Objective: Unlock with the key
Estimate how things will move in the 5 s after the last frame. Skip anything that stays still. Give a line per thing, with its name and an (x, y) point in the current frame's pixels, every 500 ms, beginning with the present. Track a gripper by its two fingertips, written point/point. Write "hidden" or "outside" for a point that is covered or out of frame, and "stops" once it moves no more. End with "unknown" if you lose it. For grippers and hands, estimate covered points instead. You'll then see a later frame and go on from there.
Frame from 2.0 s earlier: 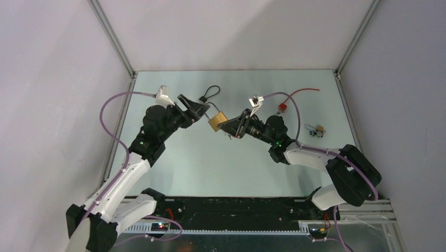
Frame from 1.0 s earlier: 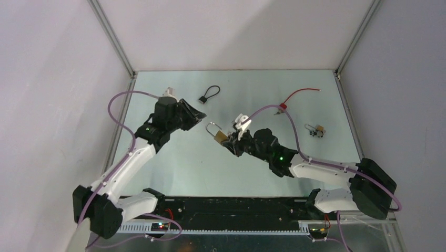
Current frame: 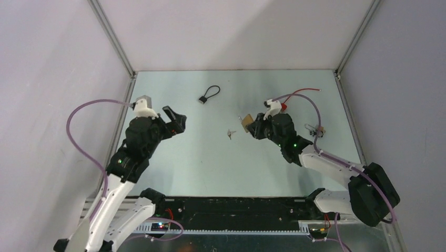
large brass padlock: (246, 123) (263, 123) (278, 122) (285, 123) stops
black cable padlock: (208, 95) (208, 95) (208, 95) (208, 95) (208, 95) (208, 95) (208, 95) (207, 96) (206, 97) (207, 110) (208, 125)
robot's left gripper: (165, 122)/(184, 116) (150, 128)/(172, 123) (148, 130)/(170, 125) (149, 128)/(171, 124) (167, 114)/(188, 111) (192, 97)/(209, 98) (197, 94)/(210, 95) (202, 99)/(210, 98) (203, 103)/(208, 102) (200, 130)/(205, 128) (209, 145)/(214, 141)
robot's right gripper: (248, 125)/(250, 125) (264, 126)/(266, 127) (280, 124)/(282, 126) (289, 118)/(299, 127) (293, 117)/(310, 123) (283, 126)/(302, 129) (284, 133)/(302, 134) (285, 132)/(302, 135) (284, 133)/(302, 136) (278, 137)/(295, 137) (261, 148)/(278, 143)

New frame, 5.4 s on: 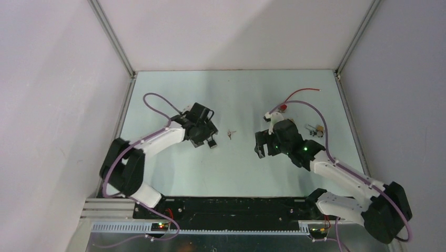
small silver keys on a ring: (231, 134) (231, 134) hidden hidden (233, 143) (231, 144) (227, 140) (223, 136) (223, 135) (221, 133) (218, 132)
robot's left gripper: (204, 142)/(215, 133) (178, 125)/(197, 117) (156, 130)/(177, 125) (161, 131)/(182, 128) (166, 130)/(187, 128) (182, 129)/(200, 127) (203, 125)/(214, 126) (215, 125)/(220, 127) (221, 127)/(223, 128) (222, 127)/(222, 127) (216, 125)/(216, 125)
robot's right gripper: (256, 149)/(272, 143) (242, 138)/(253, 133) (228, 135)/(235, 132) (227, 132)/(231, 131) (236, 143)/(236, 143) (231, 140)/(231, 140) (226, 135)/(226, 135) (223, 132)/(223, 132) (222, 131)/(222, 131) (222, 131)/(222, 130) (223, 132)/(230, 123)

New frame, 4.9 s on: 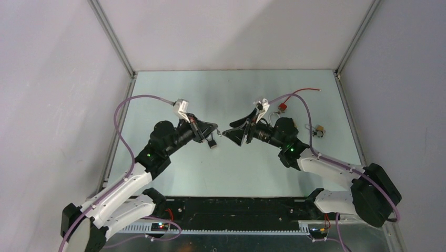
small silver keys on a ring: (219, 132) (213, 130) (211, 128) (210, 128) (209, 128) (211, 127) (216, 127) (221, 126) (223, 127) (220, 125) (219, 122)
robot's left gripper: (217, 124)/(217, 124) (209, 121)/(209, 121) (207, 121)/(207, 121) (207, 121)/(207, 121) (206, 121)/(206, 121) (200, 120)/(205, 118) (202, 112)/(212, 116) (218, 114)/(223, 117) (224, 116)/(225, 117) (223, 116)/(223, 116) (219, 110)/(219, 110)
robot's right gripper: (223, 132)/(229, 124) (217, 135)/(227, 124) (208, 136)/(217, 126) (207, 129)/(213, 123) (209, 128)/(210, 127) (210, 127)/(210, 127) (222, 118)/(222, 118) (223, 124)/(223, 124) (222, 124)/(222, 124) (222, 126)/(223, 121) (227, 127)/(233, 113)

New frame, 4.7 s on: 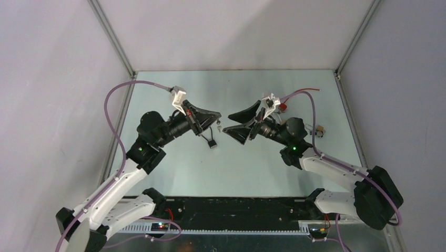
small silver keys on a ring: (219, 125) (219, 121) (221, 118) (223, 118) (223, 120) (223, 121) (224, 124) (230, 129) (236, 136) (241, 136) (243, 136)
robot's left gripper: (220, 113)/(220, 113) (219, 109)/(219, 109) (221, 107)/(221, 107) (223, 108)/(223, 108) (223, 108)/(223, 108) (222, 108)/(222, 108) (193, 113)/(209, 111) (173, 133)/(189, 126) (183, 146)/(199, 137) (197, 138)/(213, 131) (202, 145)/(218, 139)
robot's right gripper: (224, 128)/(228, 116) (228, 125)/(232, 110) (227, 118)/(228, 112) (225, 115)/(225, 112) (222, 117)/(222, 116) (222, 116)/(222, 116) (223, 119)/(223, 119) (231, 130)/(231, 130) (237, 135)/(237, 135) (241, 135)/(241, 135) (243, 135)/(243, 135)

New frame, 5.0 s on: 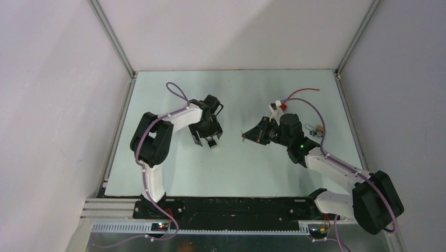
black cable padlock: (208, 137) (208, 137) (208, 137) (208, 134) (208, 131) (208, 122) (208, 113) stops
small silver keys on a ring: (243, 136) (243, 136) (243, 136) (240, 137) (236, 138) (229, 137) (220, 134) (217, 131) stops
robot's left gripper: (202, 145)/(218, 138) (203, 145)/(216, 139) (203, 144)/(214, 140) (205, 144)/(214, 140) (208, 142)/(213, 140) (210, 124)/(215, 121) (207, 119)/(213, 115) stops
robot's right gripper: (243, 135)/(243, 135) (244, 134)/(244, 134) (243, 134)/(243, 134) (243, 135)/(243, 135) (240, 135)/(240, 135) (228, 136)/(228, 136) (219, 132)/(219, 132) (216, 129)/(216, 129) stops

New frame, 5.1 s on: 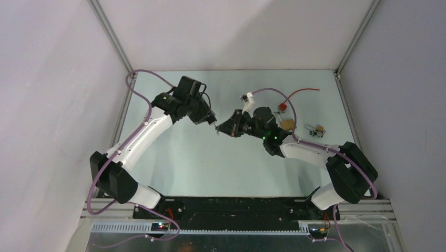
black cable padlock: (208, 111) (208, 110) (208, 109) (208, 105) (205, 106) (202, 103) (202, 102) (204, 104) (207, 107) stops
small silver keys on a ring: (217, 129) (218, 128) (217, 127) (218, 125) (218, 124) (218, 120) (218, 117) (219, 118) (222, 122) stops
robot's right gripper: (217, 127)/(217, 127) (218, 126)/(218, 126) (217, 125)/(217, 125) (219, 123)/(219, 123) (218, 121)/(218, 121) (218, 116)/(218, 116) (217, 113)/(217, 113) (218, 118)/(220, 115) (225, 119)/(228, 115) (224, 123)/(225, 121) (223, 122)/(224, 122)

